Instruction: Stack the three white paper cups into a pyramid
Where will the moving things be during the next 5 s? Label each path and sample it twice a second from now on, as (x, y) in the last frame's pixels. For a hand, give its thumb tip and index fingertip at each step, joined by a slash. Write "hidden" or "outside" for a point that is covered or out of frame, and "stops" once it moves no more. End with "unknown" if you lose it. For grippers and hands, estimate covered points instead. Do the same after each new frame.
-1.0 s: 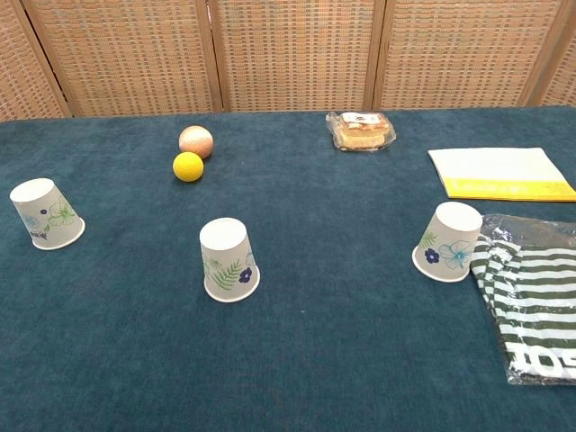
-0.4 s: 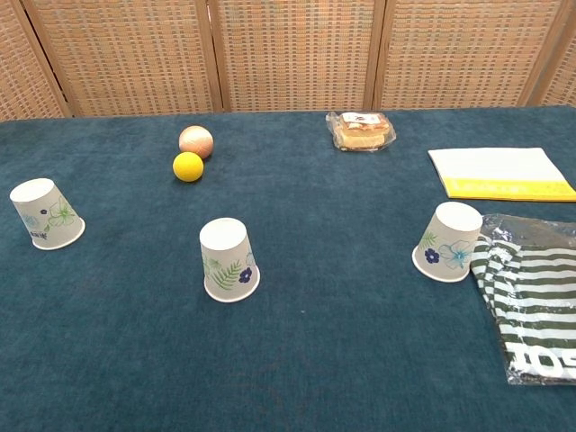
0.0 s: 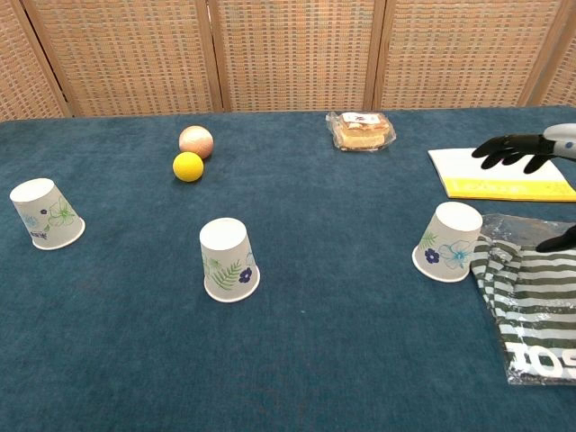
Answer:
white paper cup with blue flower: (447, 242) (447, 242) (436, 239) (348, 239) (272, 261) stops
white paper cup with green fern: (229, 260) (229, 260) (229, 260) (229, 260) (219, 257) stops
left robot hand: outside outside outside outside outside outside outside (0, 193)/(14, 107) (1, 207)/(30, 131) (22, 216)/(49, 170) (36, 205)/(49, 170)
right robot hand: (536, 249)/(472, 156) (470, 257)/(433, 203) (442, 244)/(422, 212) (355, 247)/(330, 212) (269, 272)/(247, 239) (283, 282)/(225, 201) (384, 213)/(315, 113) outside outside outside outside

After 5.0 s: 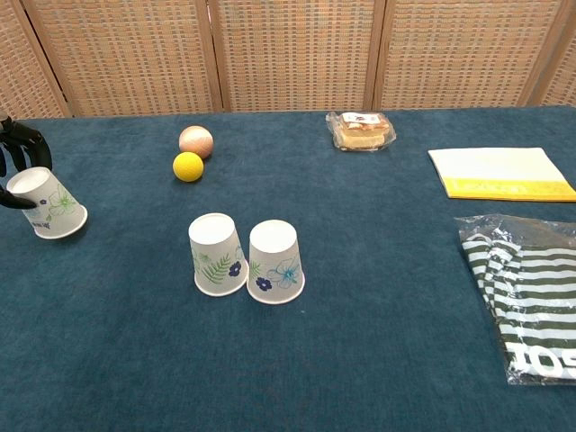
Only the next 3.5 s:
white paper cup with green flower: (48, 203) (102, 131) (208, 175) (239, 193) (246, 201) (238, 206) stops
left robot hand: (36, 205)/(49, 170) (78, 133)/(104, 85) (189, 176)/(223, 132) (225, 194)/(255, 153) (233, 203)/(264, 162) (221, 201)/(260, 146) (206, 172)/(279, 62) outside

